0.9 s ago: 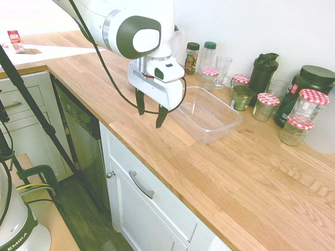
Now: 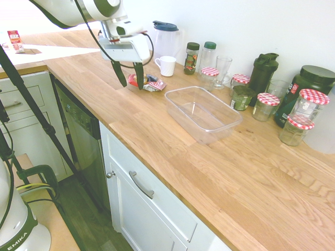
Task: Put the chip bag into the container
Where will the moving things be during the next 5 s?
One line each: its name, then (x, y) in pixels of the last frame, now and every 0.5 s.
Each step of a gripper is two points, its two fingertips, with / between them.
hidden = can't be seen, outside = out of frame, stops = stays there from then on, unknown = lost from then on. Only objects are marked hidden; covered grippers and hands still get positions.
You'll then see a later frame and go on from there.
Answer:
colorful chip bag: (147, 83) (147, 83) (147, 83) (147, 83) (147, 83) (148, 83) (141, 76) (158, 53) (175, 53) (187, 75) (192, 95)
gripper: (142, 86)/(127, 84) (132, 72)/(119, 78) (140, 75)/(129, 82) (142, 76)/(132, 85) (140, 78)/(133, 85) (140, 81)/(136, 85) (131, 75)/(131, 75) (145, 45)/(145, 45) (175, 49)/(175, 49) (188, 73)/(188, 73) (184, 89)/(184, 89)

